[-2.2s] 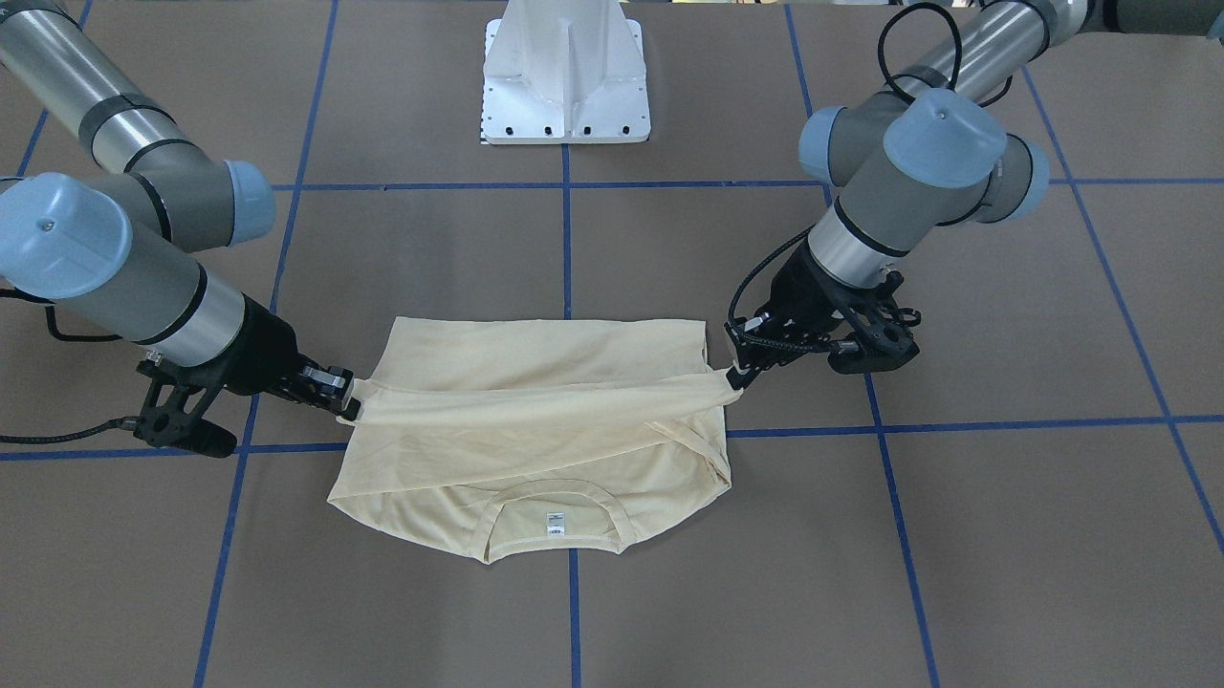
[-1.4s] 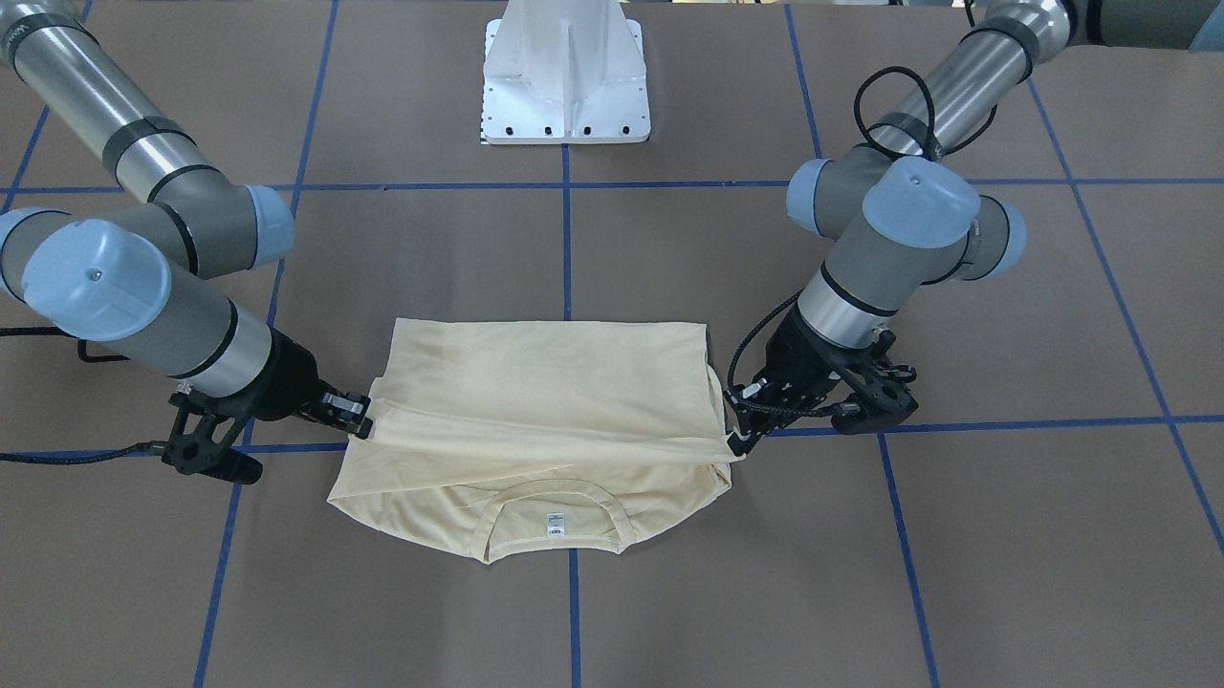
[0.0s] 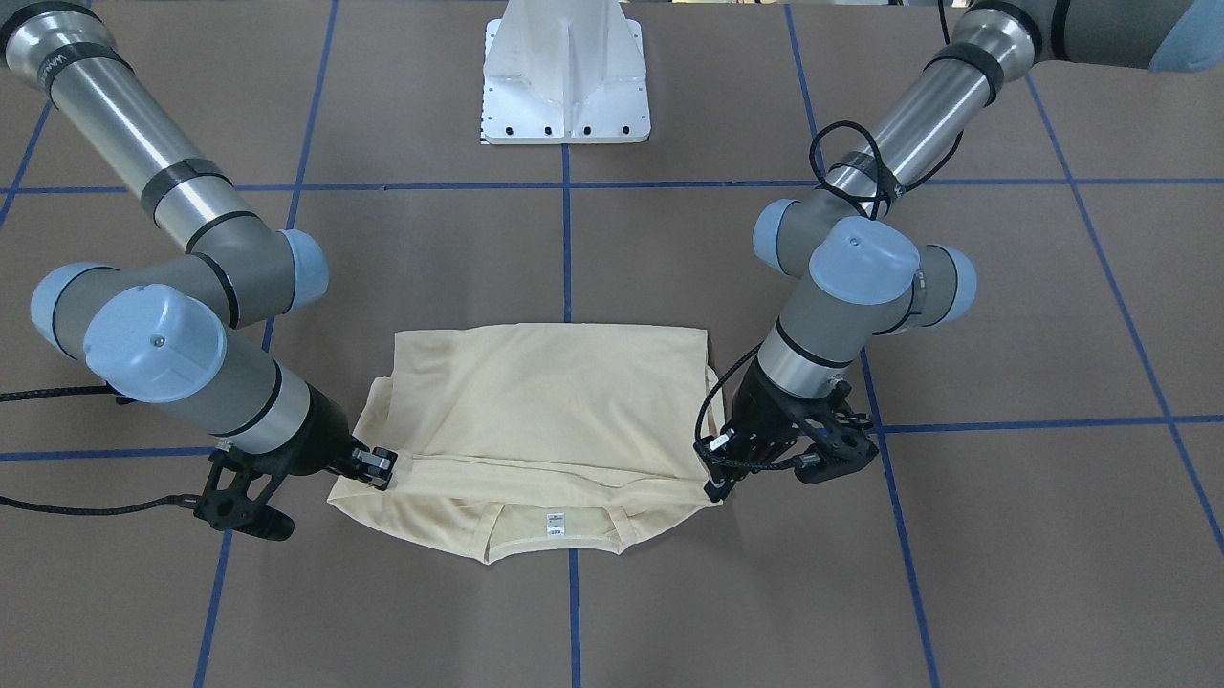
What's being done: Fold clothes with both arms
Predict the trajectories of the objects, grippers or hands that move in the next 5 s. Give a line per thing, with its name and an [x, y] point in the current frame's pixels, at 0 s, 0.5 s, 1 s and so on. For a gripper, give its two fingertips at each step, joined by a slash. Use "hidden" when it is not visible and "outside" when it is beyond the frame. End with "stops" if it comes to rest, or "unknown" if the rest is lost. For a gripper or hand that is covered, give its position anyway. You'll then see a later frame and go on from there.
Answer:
robot's left gripper: [721, 506]/[721, 506] [731, 511]/[730, 511] [728, 510]/[728, 511] [726, 508]/[724, 509] [747, 498]/[707, 509] [770, 457]/[712, 468] [764, 416]/[702, 425] stops
robot's right gripper: [379, 486]/[378, 486] [371, 494]/[370, 493] [373, 496]/[372, 496] [386, 493]/[386, 493] [408, 502]/[371, 493] [421, 463]/[357, 450] [439, 368]/[380, 359] [447, 348]/[390, 339] [446, 348]/[392, 340] [436, 352]/[397, 345] [416, 347]/[412, 346]

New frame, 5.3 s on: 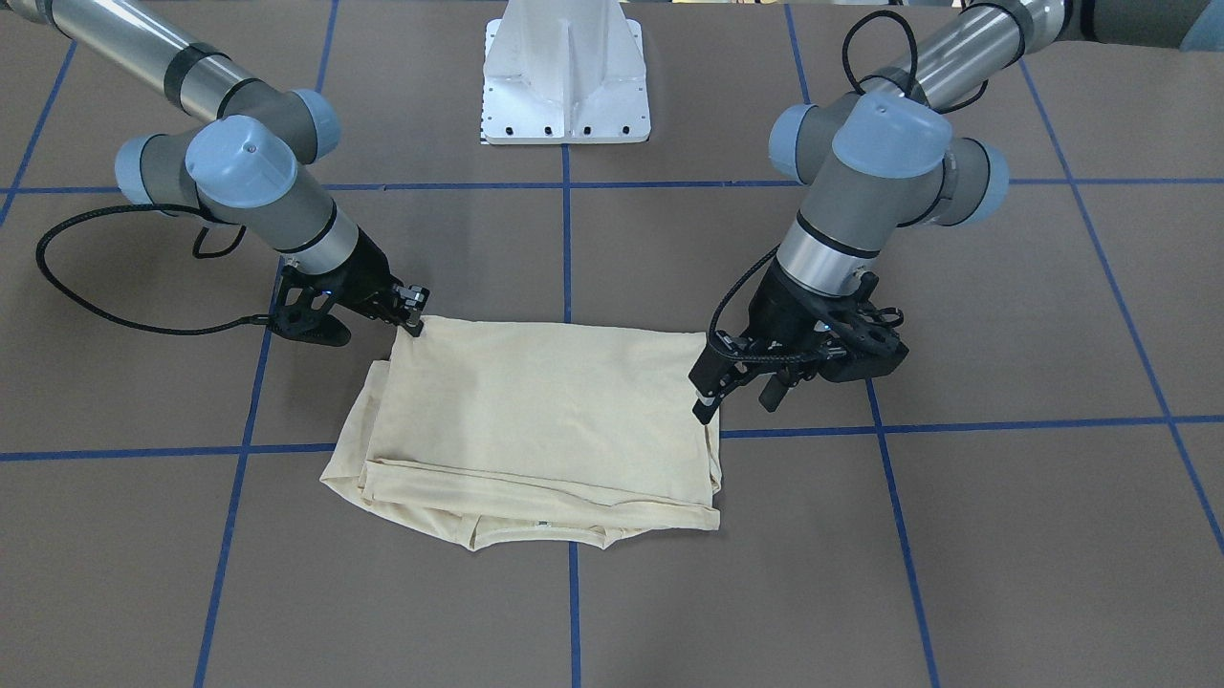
cream T-shirt: [535, 428] [531, 383] [540, 331] [549, 303] stops
robot's left gripper: [763, 409]/[702, 419] [770, 409]/[709, 419] [776, 406]/[716, 417] [778, 401]/[718, 411] [765, 391]/[705, 399] [713, 337]/[660, 342] [711, 328]/[661, 337] [727, 340]/[678, 353] [729, 343]/[681, 356] [723, 345]/[681, 357] [703, 352]/[690, 356]
robot's right gripper: [418, 331]/[414, 330] [458, 266]/[455, 266] [523, 187]/[520, 186] [566, 149]/[541, 147] [571, 166]/[517, 162] [513, 247]/[458, 238] [465, 294]/[409, 284] [461, 299]/[405, 290] [459, 300]/[403, 291] [455, 303]/[399, 293] [449, 306]/[393, 295]

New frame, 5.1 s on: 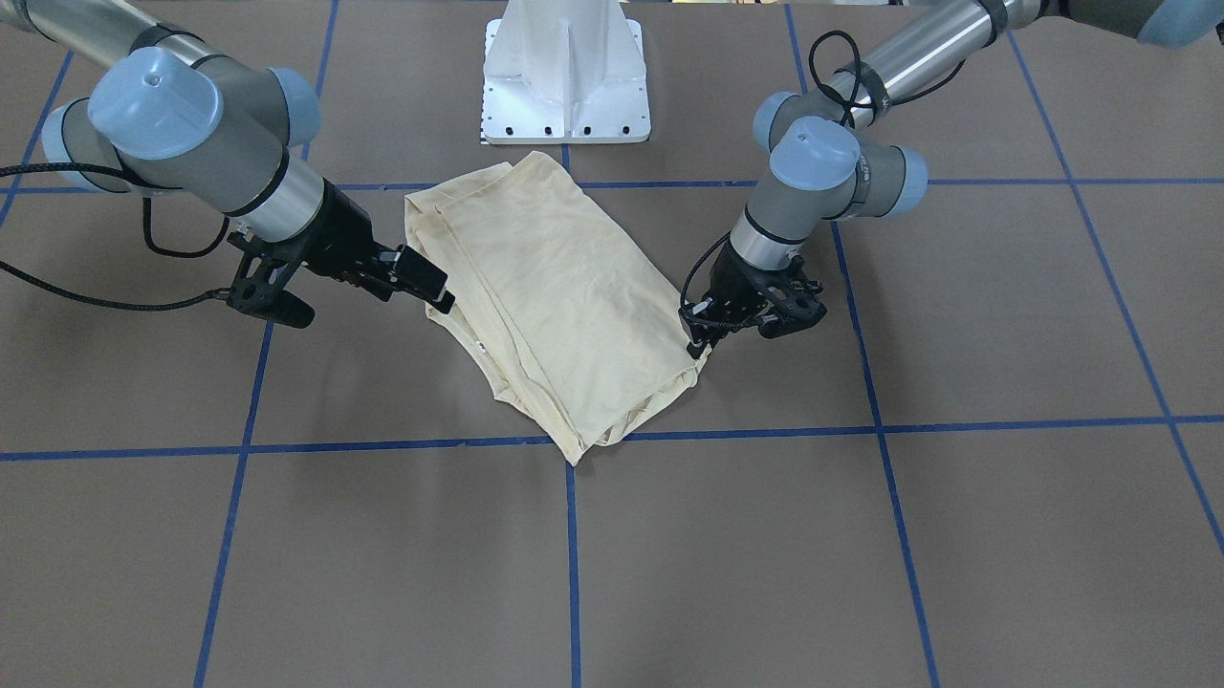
cream T-shirt: [551, 302] [559, 322] [568, 342] [579, 367] [588, 385] stops
robot's left gripper: [699, 353]/[693, 355] [689, 358]/[687, 358] [690, 409]/[688, 410] [697, 476]/[695, 477] [717, 490]/[695, 497] [775, 439]/[717, 449] [815, 378]/[756, 376] [826, 367]/[768, 365] stops
robot's right gripper: [448, 306]/[392, 296] [441, 309]/[386, 298] [432, 313]/[377, 300] [429, 314]/[374, 302] [446, 317]/[391, 308] [493, 308]/[430, 312] [531, 289]/[465, 303] [541, 274]/[479, 288] [542, 272]/[481, 285] [538, 267]/[480, 281] [533, 265]/[475, 279]

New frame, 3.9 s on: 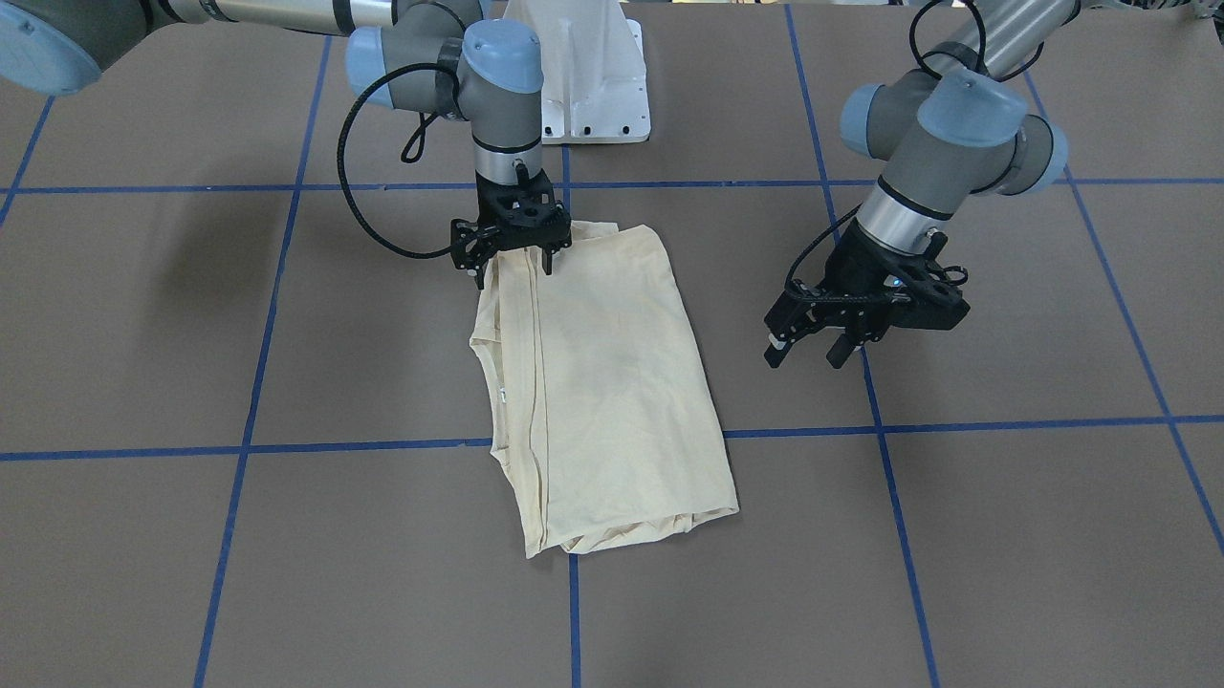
robot's right gripper: [543, 272]/[482, 286] [538, 268]/[479, 282] [535, 265]/[477, 279] [518, 273]/[458, 287] [467, 286]/[404, 300] [473, 282]/[407, 299] [539, 308]/[477, 331] [545, 318]/[496, 337] [542, 317]/[503, 332] [537, 317]/[514, 326] [527, 319]/[527, 319]

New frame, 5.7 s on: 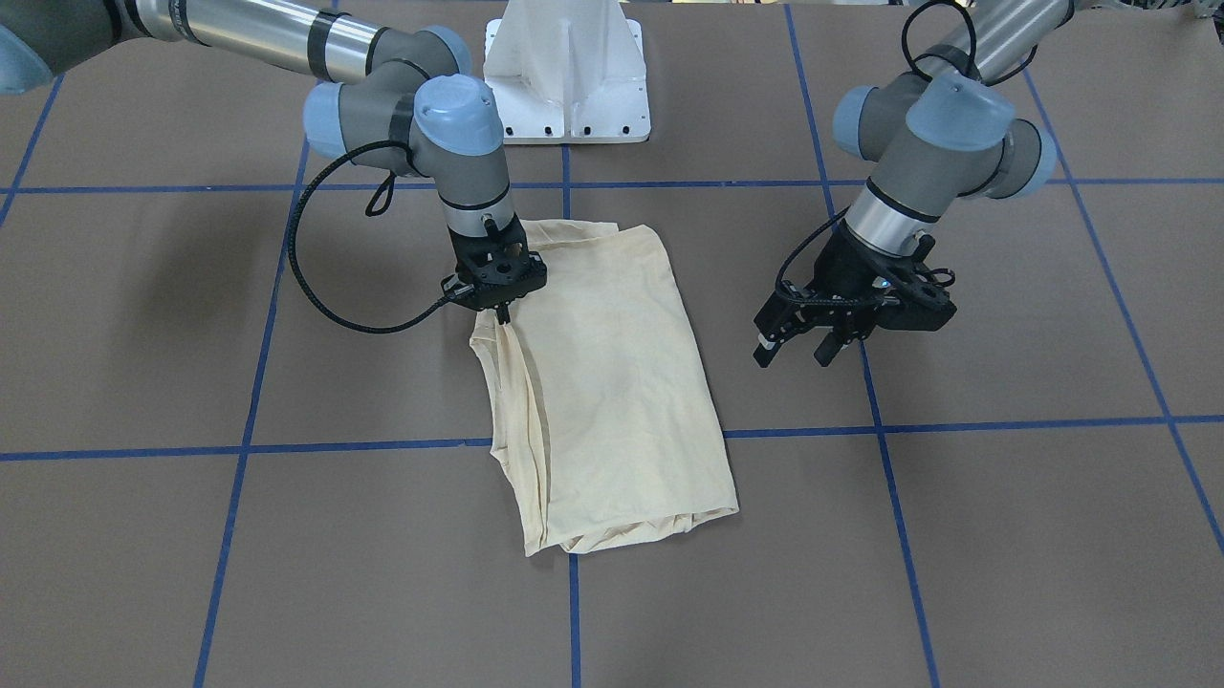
robot's left gripper: [816, 364]/[760, 364] [815, 364]/[759, 364] [815, 365]/[758, 365] [815, 366]/[759, 366] [816, 366]/[759, 366] [815, 367]/[759, 367] [813, 367]/[757, 367] [813, 368]/[756, 368] [812, 370]/[756, 371] [807, 367]/[751, 367] [751, 323]/[702, 321]
robot's right gripper: [480, 310]/[479, 310] [451, 296]/[437, 298] [474, 301]/[414, 310] [521, 375]/[452, 389] [513, 417]/[444, 433] [508, 424]/[440, 441] [505, 424]/[438, 441] [494, 430]/[426, 448] [467, 444]/[397, 463] [456, 446]/[384, 468] [475, 378]/[402, 397]

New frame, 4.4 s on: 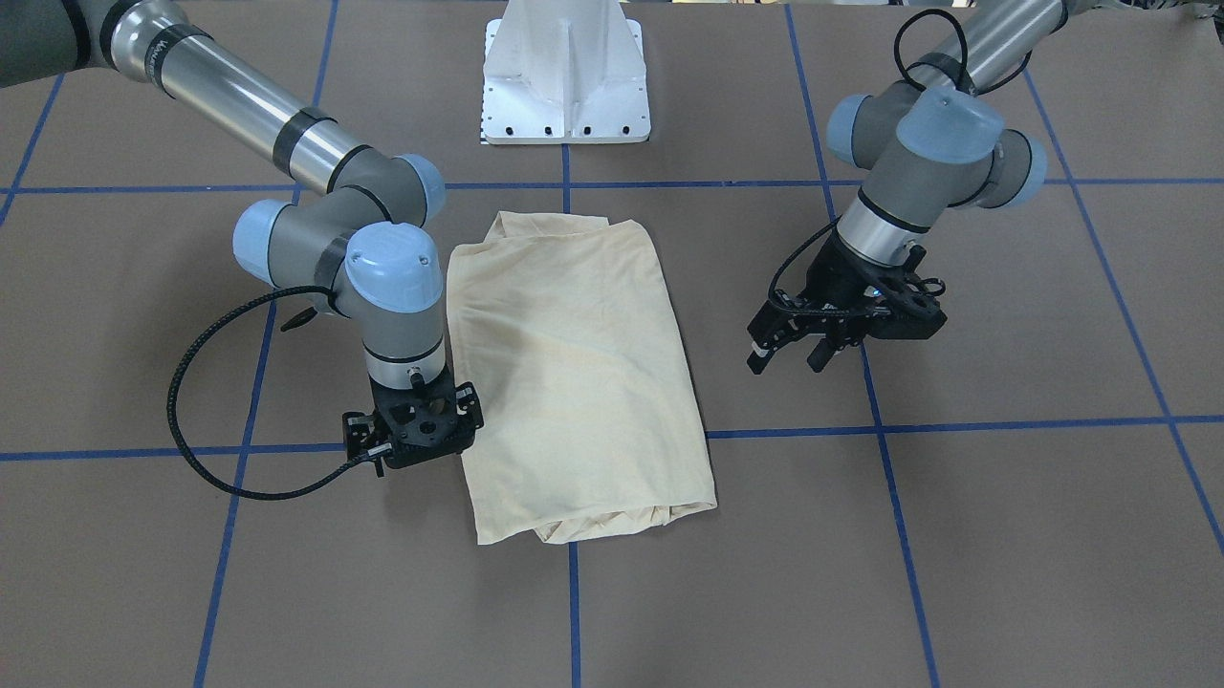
robot's left gripper: [808, 368]/[752, 368] [764, 336]/[714, 335] [681, 258]/[639, 260] [665, 238]/[629, 248] [657, 226]/[619, 238] [648, 220]/[610, 231] [647, 224]/[611, 235] [643, 228]/[610, 240] [635, 236]/[617, 242] stops
robot's right gripper: [453, 449]/[381, 470] [474, 392]/[401, 412] [494, 306]/[425, 317] [506, 288]/[437, 297] [506, 287]/[438, 296] [506, 287]/[437, 296] [505, 288]/[437, 297] [505, 288]/[436, 297] [504, 288]/[436, 296] [524, 273]/[460, 274] [537, 262]/[479, 250]

